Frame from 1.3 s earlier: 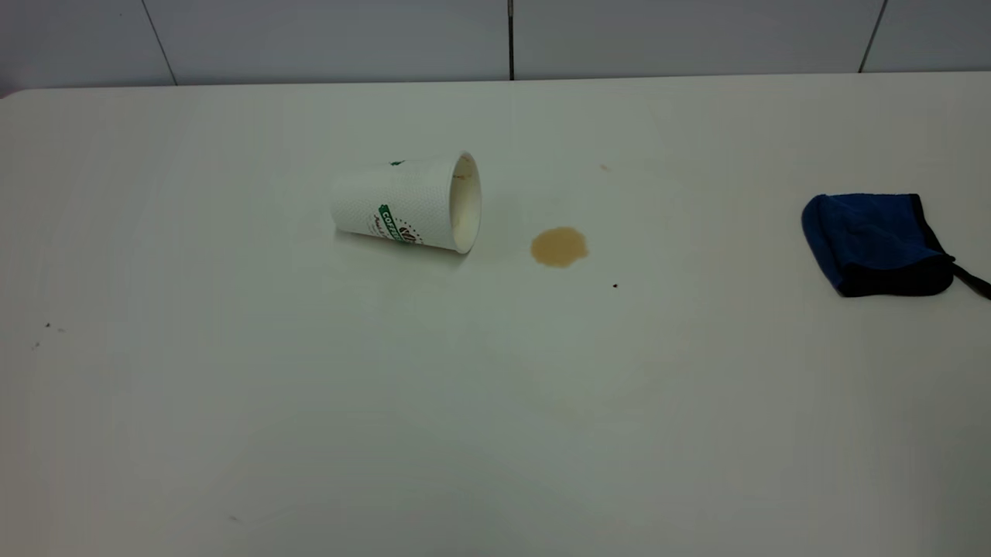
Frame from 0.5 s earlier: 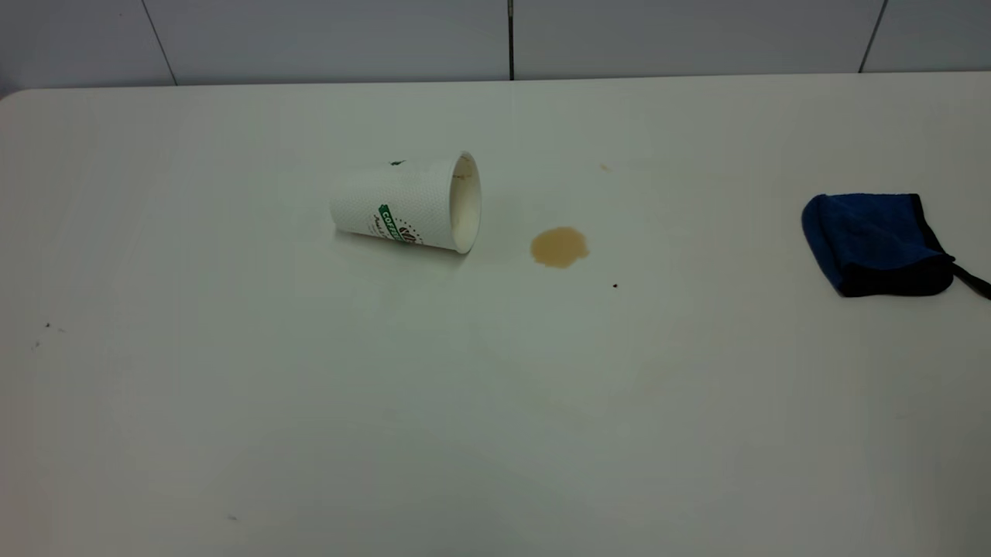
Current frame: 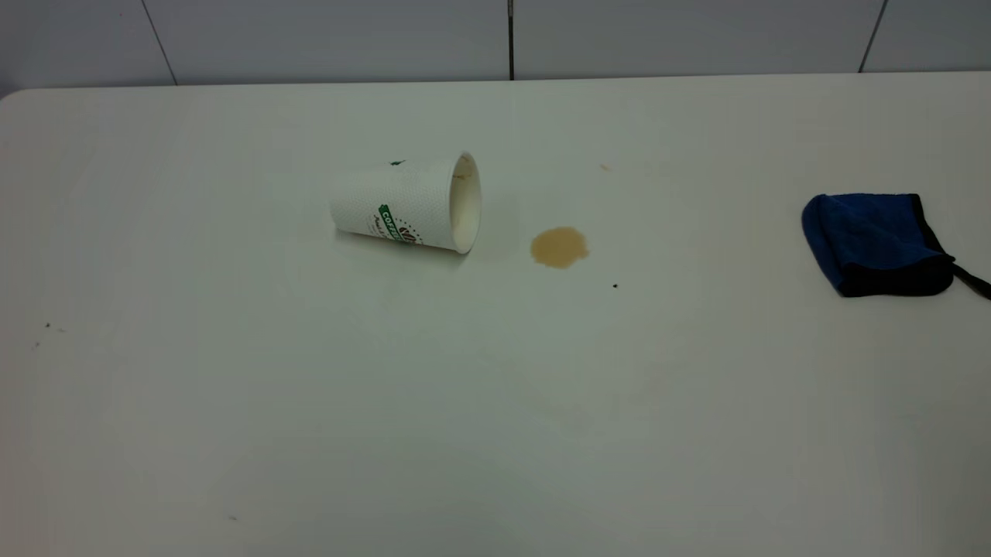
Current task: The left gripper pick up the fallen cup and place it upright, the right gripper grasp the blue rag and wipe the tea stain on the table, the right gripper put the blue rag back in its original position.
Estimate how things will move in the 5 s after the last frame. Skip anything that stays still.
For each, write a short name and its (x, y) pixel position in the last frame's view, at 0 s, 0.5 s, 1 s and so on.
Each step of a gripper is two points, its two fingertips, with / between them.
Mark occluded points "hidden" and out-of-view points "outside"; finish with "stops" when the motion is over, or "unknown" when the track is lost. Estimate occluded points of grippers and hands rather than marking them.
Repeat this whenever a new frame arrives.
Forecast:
robot's left gripper: outside outside outside outside (342, 34)/(371, 57) (441, 146)/(460, 170) (472, 131)/(494, 154) (465, 113)/(491, 139) (458, 152)/(483, 178) (438, 149)/(463, 175) (425, 145)/(453, 168)

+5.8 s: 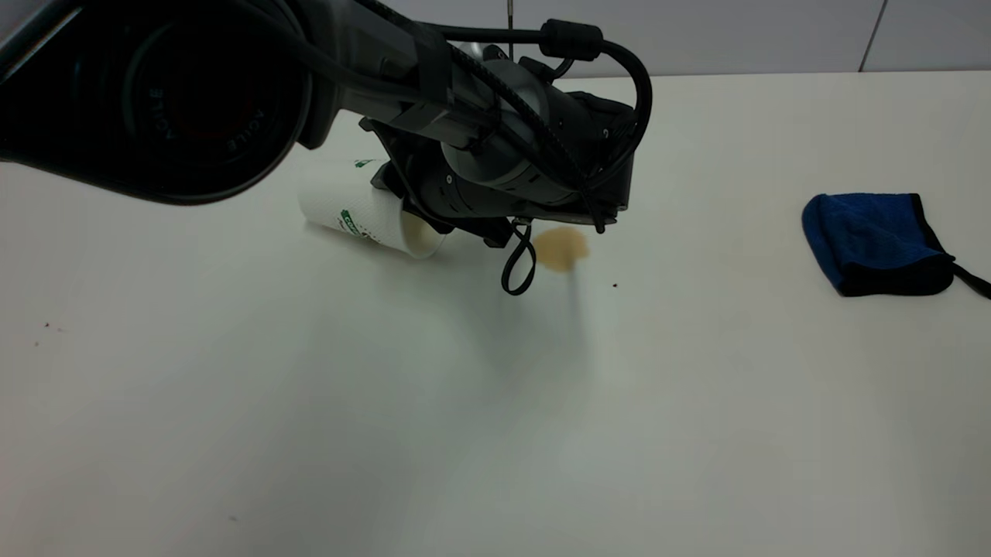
white paper cup: (372, 207) (361, 168) (306, 89) (330, 124) (405, 129) (427, 147) (438, 150) stops
robot's left gripper: (383, 174)/(404, 194) (374, 136)/(375, 137) (266, 34)/(267, 34) (286, 84)/(287, 84) (363, 107)/(364, 107) (387, 140)/(388, 140) (395, 138)/(423, 127) (384, 106)/(417, 92) (330, 66)/(367, 60) (239, 5)/(280, 6) outside

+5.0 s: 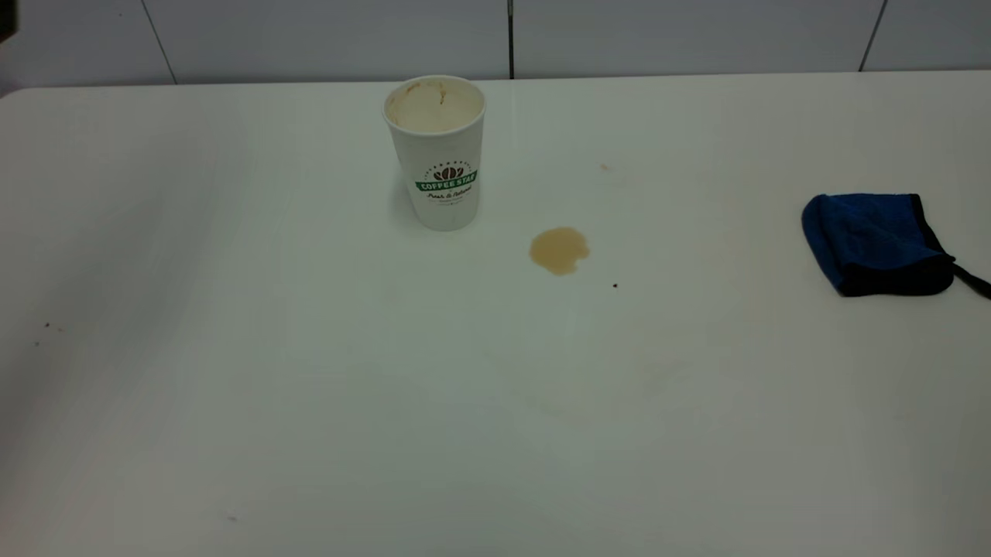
robot's right gripper: outside outside outside outside outside outside outside outside (942, 93)/outside (823, 174)/(904, 164) (849, 223)/(924, 217)

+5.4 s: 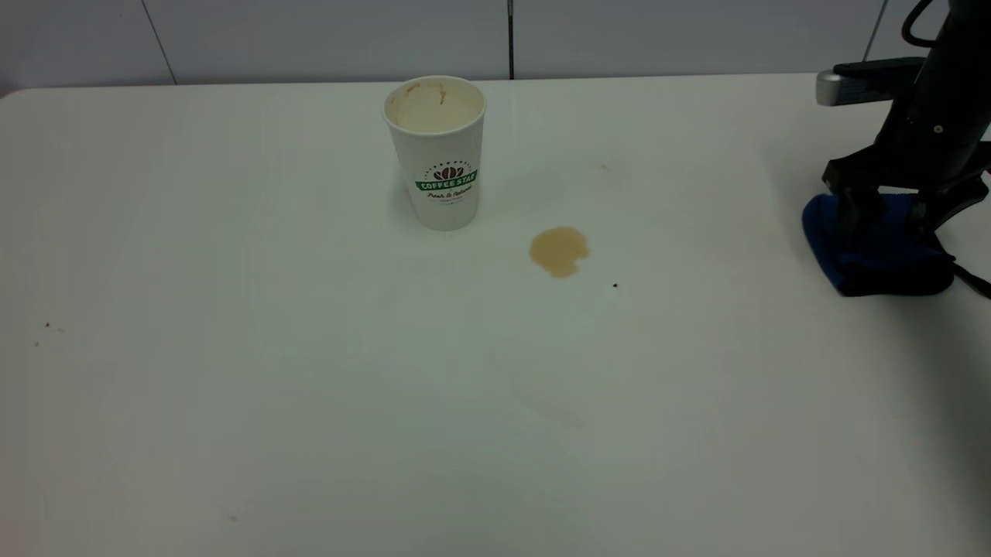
blue rag: (878, 244) (871, 246) (799, 260) (674, 283) (566, 286) (559, 241) (652, 206) (767, 203) (802, 209) (837, 216) (861, 220)
robot's right gripper: (846, 238)/(915, 229) (848, 245)/(886, 243) (811, 247)/(819, 247) (641, 289)/(649, 287) (546, 283)/(554, 280) (530, 230)/(538, 229) (631, 198)/(639, 197) (802, 205)/(811, 205) (836, 213)/(876, 215) (834, 74)/(913, 77) outside

